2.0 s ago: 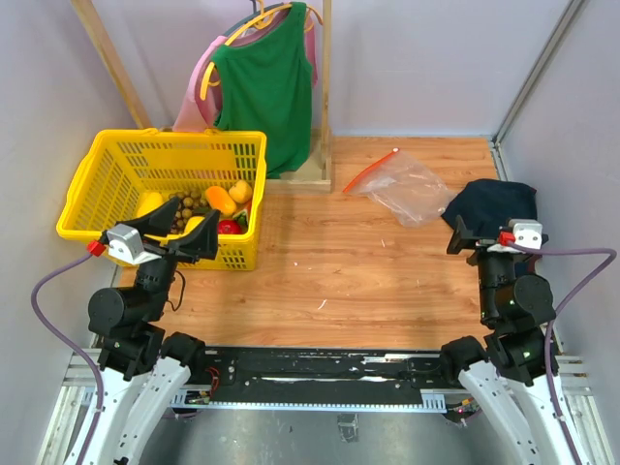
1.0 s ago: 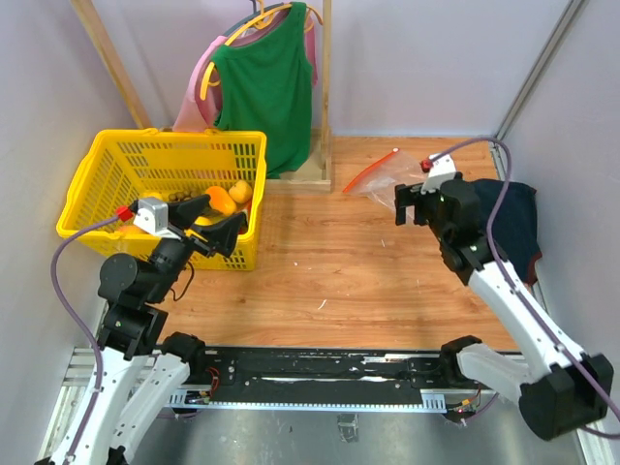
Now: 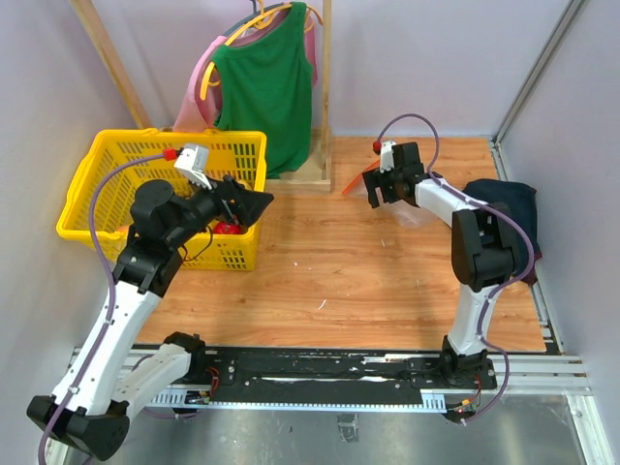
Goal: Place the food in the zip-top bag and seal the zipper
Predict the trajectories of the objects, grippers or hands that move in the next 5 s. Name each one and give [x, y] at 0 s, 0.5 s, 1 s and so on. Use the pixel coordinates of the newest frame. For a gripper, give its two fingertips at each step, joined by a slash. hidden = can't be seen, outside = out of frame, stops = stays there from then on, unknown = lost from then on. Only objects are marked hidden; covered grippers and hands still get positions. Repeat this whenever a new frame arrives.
clear zip-top bag with orange zipper: [402, 187] [402, 188] [402, 193] [378, 208] [351, 226] [348, 230] [347, 231] [349, 223] [338, 214] [341, 209] [344, 209]
robot's left gripper: [245, 187]/[272, 194] [258, 189]/[283, 194] [266, 191]/[290, 195] [273, 189]/[298, 191] [285, 200]/[309, 200] [298, 207]/[322, 207] [310, 210]/[322, 210] [327, 208]/[327, 208] [332, 208]/[332, 208] [333, 211]/[334, 211] [335, 217]/[335, 217]
robot's right gripper: [370, 200]/[394, 192] [379, 200]/[384, 198] [382, 202]/[382, 202] [359, 207]/[359, 207] [343, 223]/[343, 223] [339, 226]/[339, 226] [338, 228]/[338, 228] [342, 229]/[345, 226] [346, 226]/[366, 214] [349, 207]/[373, 201] [346, 195]/[368, 195]

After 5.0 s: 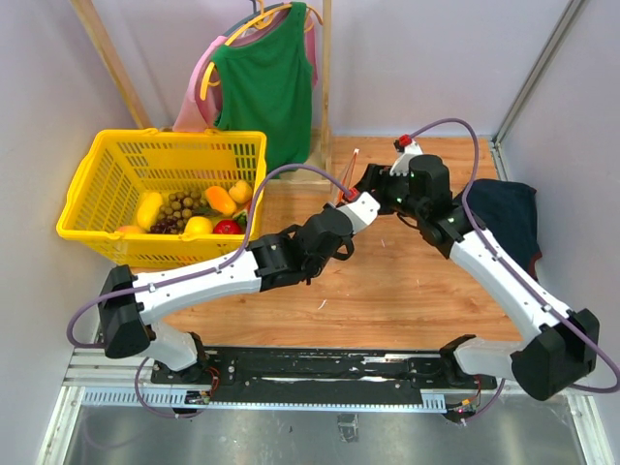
clear zip-top bag with orange zipper: [344, 209] [349, 211] [350, 211] [350, 211] [351, 211] [352, 210] [362, 207] [367, 213] stops
robot's left gripper: [335, 217]/[335, 217] [336, 217]/[337, 218] [336, 216]/[336, 217] [336, 216]/[336, 217] [336, 217]/[337, 217] [336, 219]/[342, 224] [330, 209]/[361, 229] [329, 202]/[365, 211] [334, 210]/[368, 215] [334, 224]/[364, 230] [339, 220]/[369, 226]
robot's right gripper: [344, 195]/[366, 195] [346, 195]/[364, 196] [353, 193]/[373, 195] [354, 194]/[372, 196] [351, 201]/[365, 203] [355, 201]/[355, 202] [366, 199]/[367, 199] [365, 205]/[365, 205] stops

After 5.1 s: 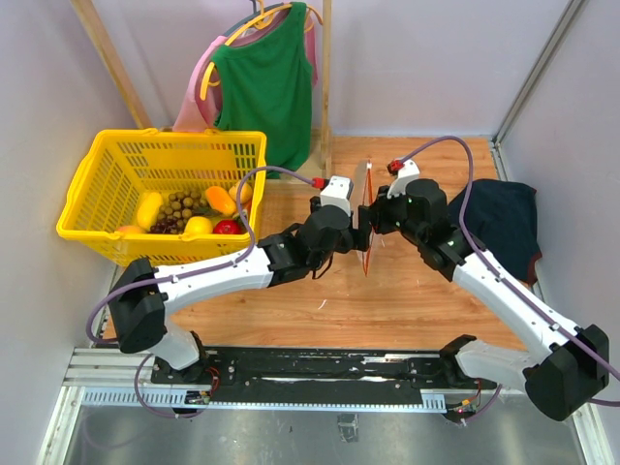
clear zip-top bag with orange zipper: [366, 217] [368, 218] [367, 219] [362, 220] [347, 220] [343, 213] [350, 217] [359, 224] [364, 229] stops
robot's left gripper: [340, 219]/[371, 225] [332, 218]/[350, 222] [333, 218]/[343, 220] [340, 218]/[341, 218] [317, 210]/[317, 210] [301, 205]/[301, 205] [311, 224]/[311, 224] [324, 222]/[332, 224] [326, 215]/[344, 218] [335, 219]/[336, 219] [331, 220]/[331, 220]
robot's right gripper: [365, 210]/[365, 210] [364, 211]/[364, 211] [362, 212]/[362, 212] [356, 217]/[356, 217] [357, 218]/[357, 218] [367, 212]/[367, 212] [376, 211]/[376, 211] [371, 208]/[371, 208] [365, 214]/[365, 214] [369, 219]/[372, 217] [382, 224]/[383, 224]

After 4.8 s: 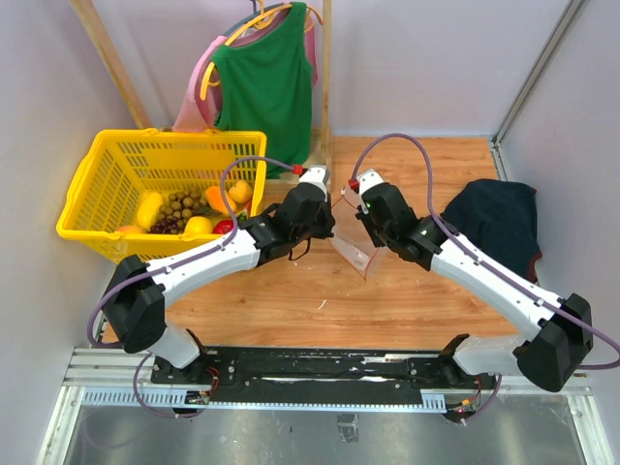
clear zip-top bag with orange zipper: [360, 232] [367, 229] [369, 230] [374, 233] stops
robot's left gripper: [334, 220]/[334, 220] [330, 221]/[330, 221] [329, 221]/[343, 223] [305, 197]/[337, 199] [235, 171]/[273, 166] [199, 185]/[234, 174] [203, 209]/[233, 199] [214, 228]/[238, 221] [215, 235]/[241, 227] [217, 237]/[242, 230] [212, 228]/[237, 220]
robot's right gripper: [375, 227]/[378, 225] [391, 213]/[391, 213] [384, 217]/[384, 217] [382, 219]/[382, 219] [380, 220]/[380, 220] stops

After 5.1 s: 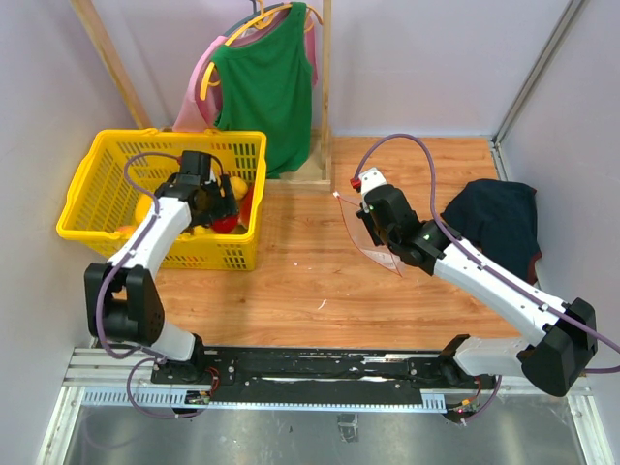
clear zip-top bag with orange zipper: [372, 234] [368, 233] [361, 231] [357, 230] [355, 232] [354, 234] [353, 234] [352, 234] [349, 235] stops
red apple: [224, 220] [219, 196] [247, 184] [294, 189] [323, 206] [327, 216] [326, 224] [331, 229] [356, 238] [353, 238] [350, 237]
robot's left gripper: [209, 221]/[235, 212] [200, 197]/[227, 187] [228, 183]/[253, 177] [285, 187]/[308, 189] [314, 206]/[336, 210] [313, 216]/[336, 217] [314, 223]/[338, 224] [313, 227]/[340, 229] [311, 222]/[342, 225] [290, 198]/[325, 201] [220, 184]/[256, 177]
robot's right gripper: [376, 222]/[376, 222] [370, 222]/[370, 221] [364, 220]/[364, 220] [356, 219]/[356, 219] [348, 221]/[348, 221] [345, 223]/[345, 223] [342, 221]/[342, 221] stops

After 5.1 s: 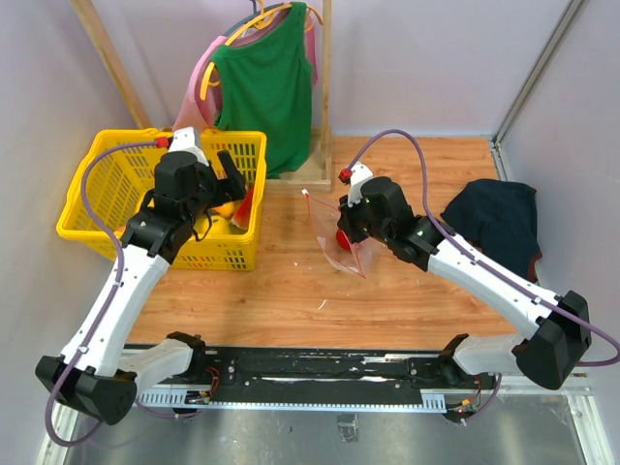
robot's left gripper: [208, 186]/[243, 177] [207, 211]/[233, 200] [224, 222]/[245, 213] [230, 230]/[249, 220] [233, 228]/[247, 221] [226, 215]/[229, 214] [215, 214]/[227, 208] [215, 211]/[238, 207] [227, 223]/[249, 219] [227, 235]/[249, 231] [227, 238]/[245, 235]

